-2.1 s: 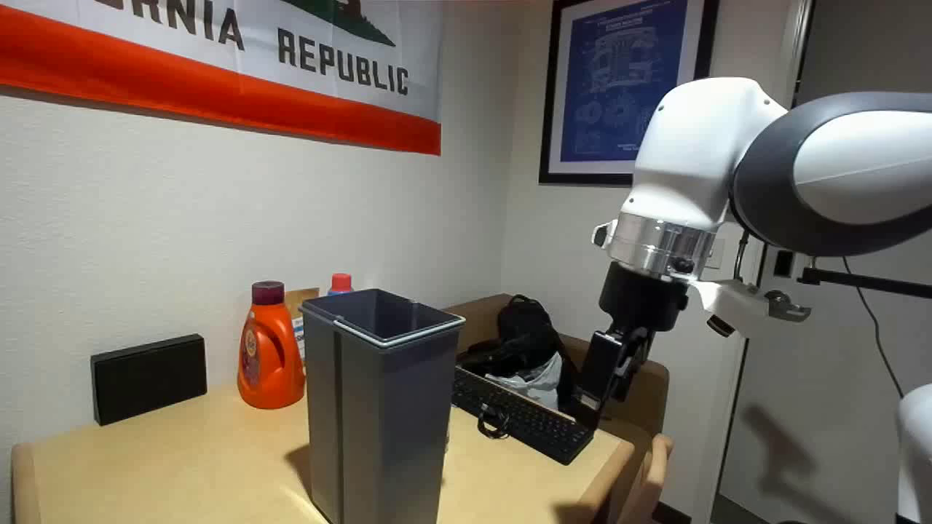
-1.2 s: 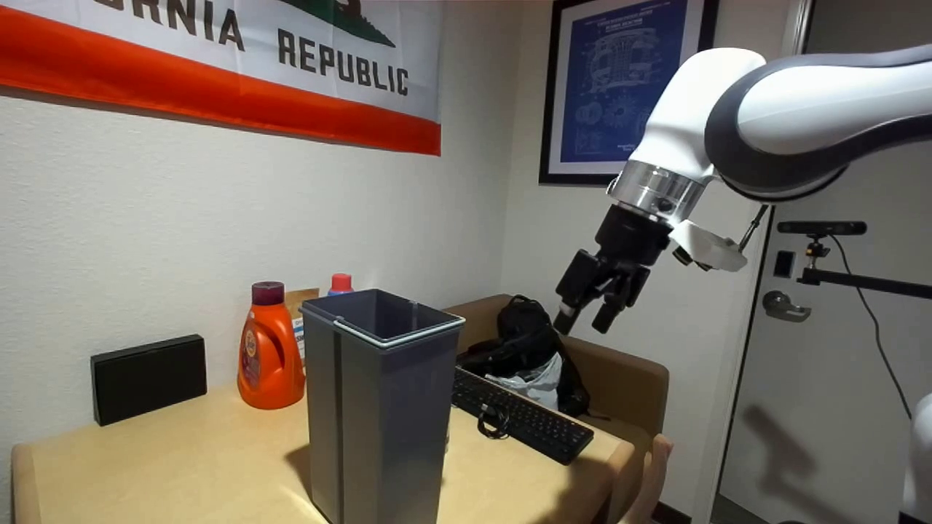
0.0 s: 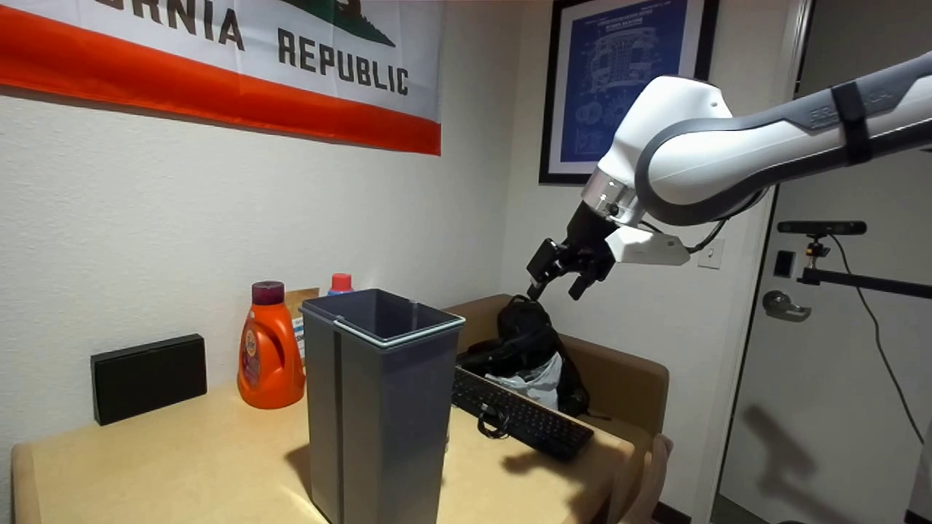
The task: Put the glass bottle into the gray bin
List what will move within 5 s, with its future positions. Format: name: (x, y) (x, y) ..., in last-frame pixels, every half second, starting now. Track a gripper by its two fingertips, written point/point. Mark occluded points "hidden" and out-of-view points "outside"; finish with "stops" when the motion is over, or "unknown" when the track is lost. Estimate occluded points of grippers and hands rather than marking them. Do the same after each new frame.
gripper: (570, 295)/(532, 297) (544, 292)/(505, 297) (532, 307)/(493, 314) (528, 310)/(489, 317) (510, 323)/(473, 334) (493, 330)/(461, 348) (475, 339)/(446, 363) (466, 345)/(437, 370) (457, 350)/(429, 374) (454, 350)/(427, 374) (449, 353)/(426, 375)

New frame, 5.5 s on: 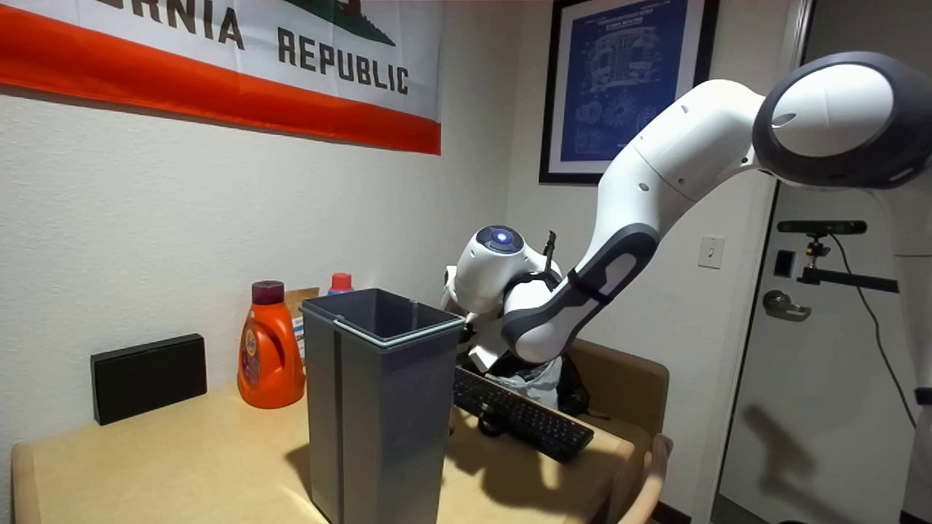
clear glass bottle: hidden hidden hidden hidden hidden (456, 259) (455, 247) (455, 226) (444, 217) (422, 222) (413, 222)
gripper: (442, 357)/(429, 369) (441, 356)/(430, 366) (425, 341)/(412, 349) (433, 299)/(421, 305) (459, 242)/(446, 246) (463, 216)/(450, 220) (471, 172)/(460, 176) (478, 131)/(467, 134) (446, 147)/(436, 149) (424, 146)/(413, 146) (418, 149)/(408, 149)

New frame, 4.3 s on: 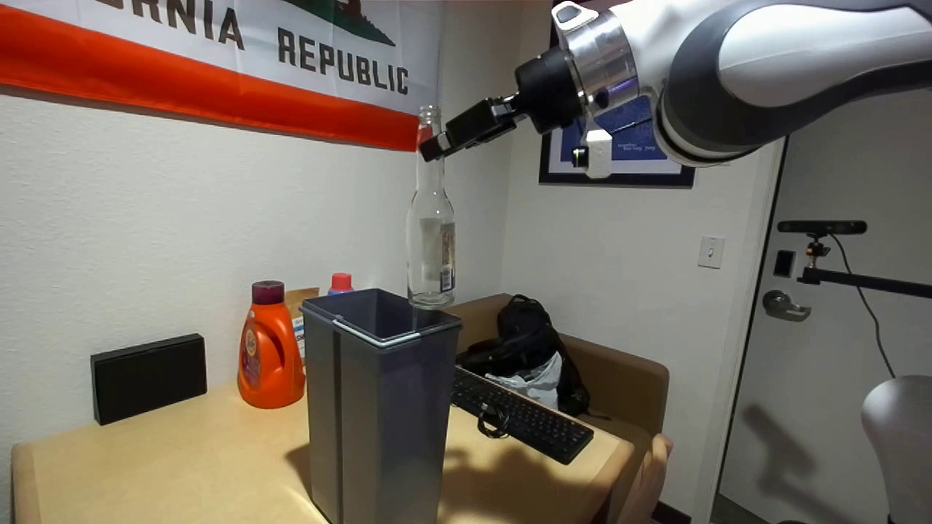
clear glass bottle: (430, 223) (413, 221) (414, 224) (408, 231) (390, 253) (378, 282) (382, 299) (387, 313) (378, 314) (360, 322) (367, 320)
gripper: (434, 151)/(424, 152) (419, 147)/(408, 147) (418, 151)/(408, 152) (413, 161)/(401, 162) (392, 184)/(379, 187) (375, 222)/(361, 227) (377, 246)/(364, 253) (389, 250)/(377, 257) (376, 251)/(364, 260) (353, 262)/(341, 271) (360, 260)/(347, 269)

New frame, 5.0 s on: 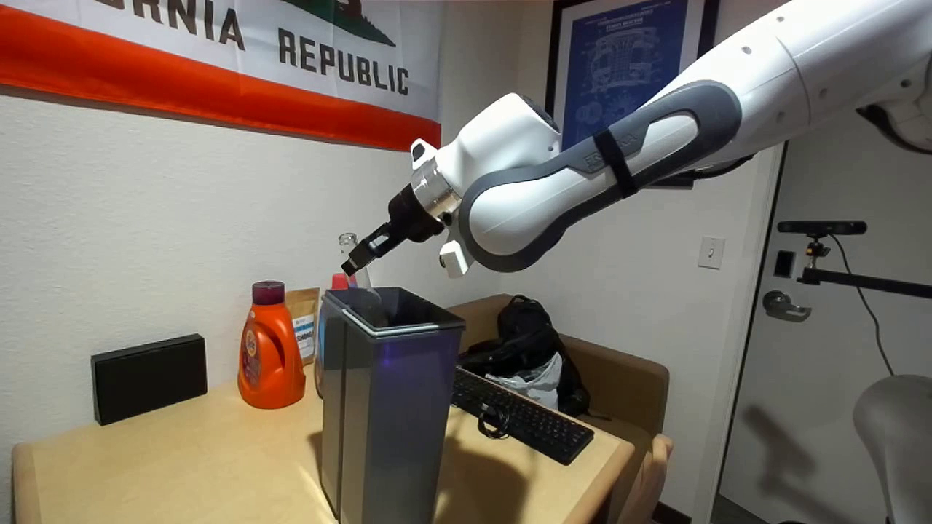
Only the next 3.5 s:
gripper: (360, 260)/(347, 269) (361, 260)/(349, 269) (350, 263)/(336, 273) (342, 270)/(329, 281) (339, 268)/(327, 278) (365, 217)/(338, 234) (430, 191)/(405, 208) (463, 202)/(441, 220)

